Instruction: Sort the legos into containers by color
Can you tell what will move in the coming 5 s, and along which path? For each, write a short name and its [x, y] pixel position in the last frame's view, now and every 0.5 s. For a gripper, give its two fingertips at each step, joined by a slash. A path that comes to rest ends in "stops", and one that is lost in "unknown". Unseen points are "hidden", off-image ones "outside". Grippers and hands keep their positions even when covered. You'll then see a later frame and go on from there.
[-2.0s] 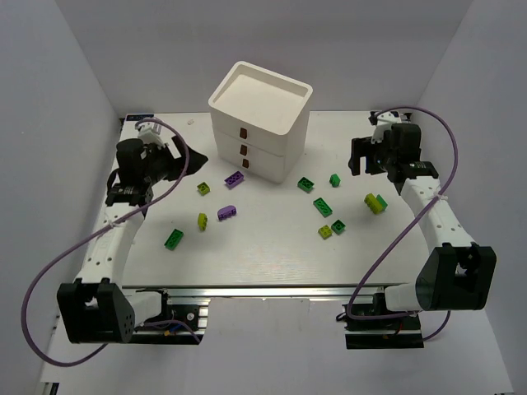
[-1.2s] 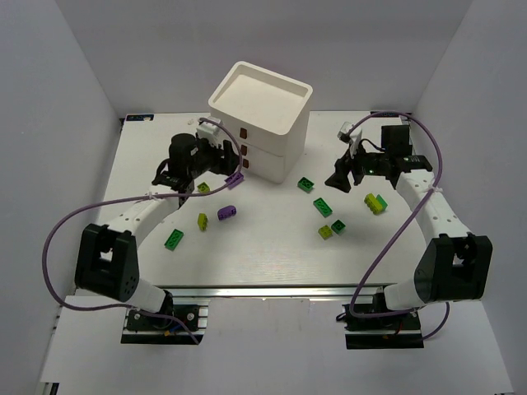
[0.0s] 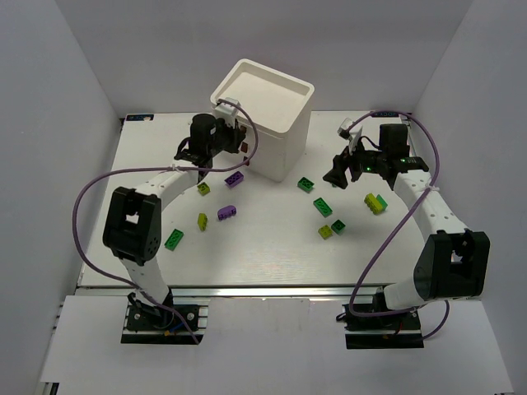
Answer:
white drawer with brown handle: [249, 127] [244, 134] [241, 138] stops
long green brick: [323, 207] [323, 207] [323, 207] [323, 207] [320, 206] [280, 149] [259, 141] stops
long green brick: [174, 239] [174, 239] [174, 239] [174, 239] [174, 239] [174, 239] [174, 239] [174, 239] [174, 240] [179, 242] [190, 197]
robot's left gripper: [245, 135]/[245, 135] [232, 148]/[232, 148] [209, 142]/[230, 146] [192, 193]/[213, 188] [178, 220]/[202, 212] [172, 230]/[197, 223] [169, 231]/[195, 227] [171, 232]/[196, 231] [171, 234]/[189, 234] [177, 236]/[187, 236] [188, 185]/[198, 183]
robot's right gripper: [324, 177]/[335, 161] [323, 180]/[336, 164] [320, 197]/[334, 183] [319, 208]/[332, 198] [319, 212]/[323, 206] [276, 152]/[278, 142] [251, 135]/[258, 124] [249, 135]/[260, 119] [269, 130]/[281, 112] [281, 135]/[294, 119] [295, 151]/[305, 138]

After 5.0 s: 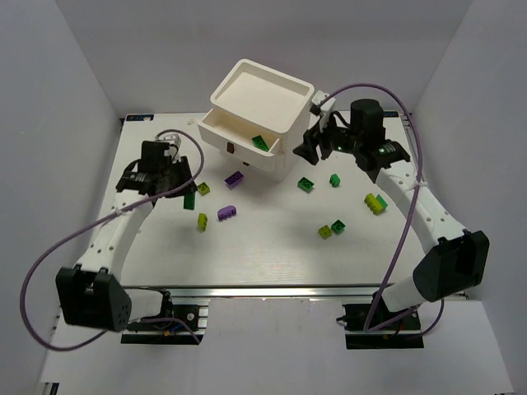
long green brick: [189, 199] [222, 131] [227, 119] [230, 127] stops
small green brick: [334, 180] [334, 180] [334, 180] [334, 180] [334, 180] [333, 174] [303, 136] [259, 136] [237, 137] stops
robot's left gripper: [187, 190]/[196, 188] [216, 121]/[222, 118] [221, 112]/[229, 105] [218, 104]/[228, 97] [192, 148]/[208, 142] [179, 182]/[199, 173] [187, 196]/[206, 188] [189, 198]/[208, 191] [192, 197]/[211, 190] stops
robot's right gripper: [294, 149]/[304, 135] [307, 167]/[307, 167] [309, 185]/[321, 173] [321, 185]/[336, 177] [329, 178]/[341, 172] [331, 177]/[336, 175] [296, 135]/[298, 129] [251, 130]/[257, 119] [263, 124]/[267, 118] [307, 154]/[321, 142] [307, 196]/[323, 183]

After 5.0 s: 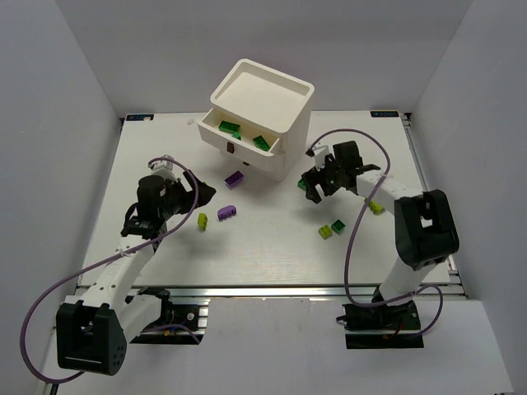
medium green brick: [306, 184] [306, 184] [305, 184] [293, 162] [254, 127] hidden hidden [246, 138] stops
robot's left gripper: [196, 197]/[214, 190] [195, 196]/[214, 190] [196, 197]/[214, 190] [198, 196]/[216, 191] [203, 194]/[220, 189] [229, 159]/[238, 159] [306, 171]/[315, 177] [331, 216]/[344, 229] [330, 215]/[345, 228] [335, 224]/[342, 231] [331, 214]/[338, 220]
robot's right gripper: [308, 196]/[324, 183] [304, 191]/[317, 179] [305, 188]/[310, 183] [297, 170]/[299, 160] [253, 132]/[257, 123] [257, 127]/[263, 118] [338, 135]/[349, 132] [365, 151]/[383, 151] [366, 156]/[383, 156] [367, 159]/[384, 159] [366, 166]/[382, 166]

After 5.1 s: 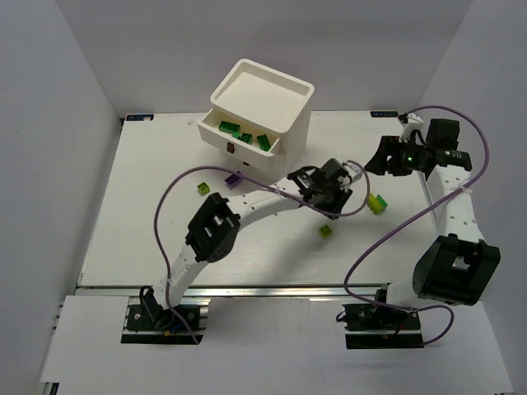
bright green brick: [380, 202] [380, 202] [380, 202] [380, 202] [380, 202] [380, 202] [380, 202] [377, 202] [364, 189] [337, 160] [318, 158]
lime rounded brick: [373, 203] [373, 203] [373, 203] [373, 203] [373, 203] [373, 203] [373, 203] [370, 203] [358, 190] [330, 162] [312, 161]
robot's left gripper: [331, 210]/[338, 215] [280, 110]/[291, 113] [242, 128]/[252, 129] [239, 129]/[258, 130] [246, 135]/[262, 139] [253, 176]/[268, 179] [263, 177]/[276, 179] [273, 173]/[285, 175] [282, 168]/[292, 168] [294, 166]/[302, 166] [300, 165]/[313, 167]
robot's right gripper: [366, 167]/[382, 167] [366, 174]/[370, 174] [358, 177]/[367, 175] [359, 179]/[374, 174] [374, 194]/[385, 184] [368, 204]/[385, 194] [369, 211]/[388, 200] [369, 210]/[382, 203] [363, 212]/[370, 206] [336, 171]/[341, 157] [313, 170]/[317, 156]

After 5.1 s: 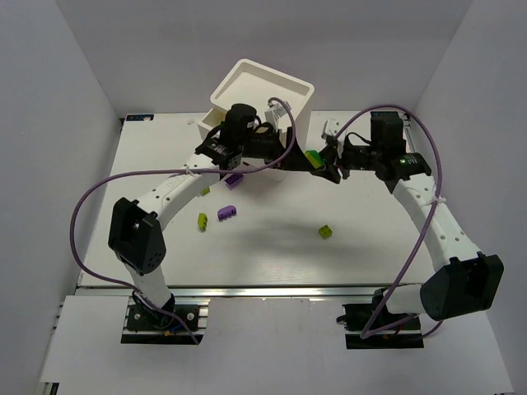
bright green brick: [316, 158] [311, 158] [309, 163] [308, 162] [298, 169] [276, 191] [275, 194] [274, 195] [275, 185] [273, 164] [266, 141]
lime rounded brick: [310, 161] [307, 161] [305, 166] [303, 165] [293, 173] [268, 194] [267, 197] [267, 198] [261, 197] [252, 189] [245, 173]
robot's left gripper: [300, 166]/[313, 168] [300, 167]/[312, 170] [302, 166]/[311, 168] [304, 166]/[310, 168] [288, 169]/[294, 172] [265, 189]/[269, 199] [265, 193]/[268, 203] [266, 194]/[269, 204] [264, 192]/[268, 202] [250, 189]/[255, 198] [237, 168]/[247, 173]
robot's right gripper: [311, 170]/[315, 157] [307, 172]/[312, 158] [305, 176]/[309, 161] [305, 174]/[310, 159] [313, 192]/[320, 168] [303, 198]/[297, 173] [284, 206]/[273, 179] [273, 206]/[264, 184] [270, 197]/[266, 187] [276, 172]/[275, 162] [265, 140]/[269, 131]

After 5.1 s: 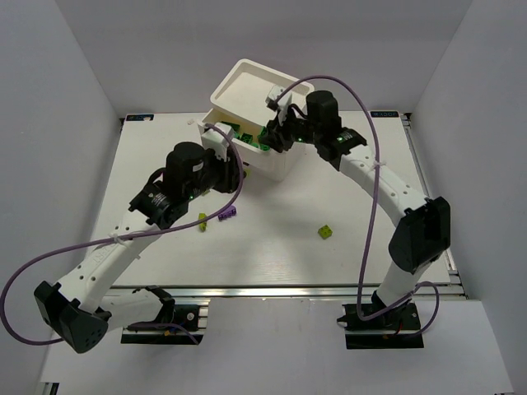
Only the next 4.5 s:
white drawer with brown handle: [241, 138] [241, 138] [242, 138] [242, 137] [251, 125] stops
lime rounded brick: [243, 170] [238, 181] [233, 188] [227, 193] [227, 193] [232, 195] [245, 212] [257, 224] stops
robot's left gripper: [236, 168]/[246, 172] [230, 182]/[240, 184] [224, 186]/[234, 187] [219, 193]/[229, 193] [219, 193]/[228, 193] [221, 194]/[230, 194] [246, 213]/[254, 216] [256, 218]/[263, 221] [246, 187]/[267, 195] [230, 171]/[241, 170]
robot's right gripper: [259, 139]/[264, 130] [253, 138]/[262, 125] [242, 146]/[242, 146] [233, 154]/[233, 154] [250, 130]/[250, 130] [250, 134]/[250, 134] [270, 154]/[275, 140] [298, 152]/[305, 143] [309, 151]/[321, 140] [315, 153]/[327, 144]

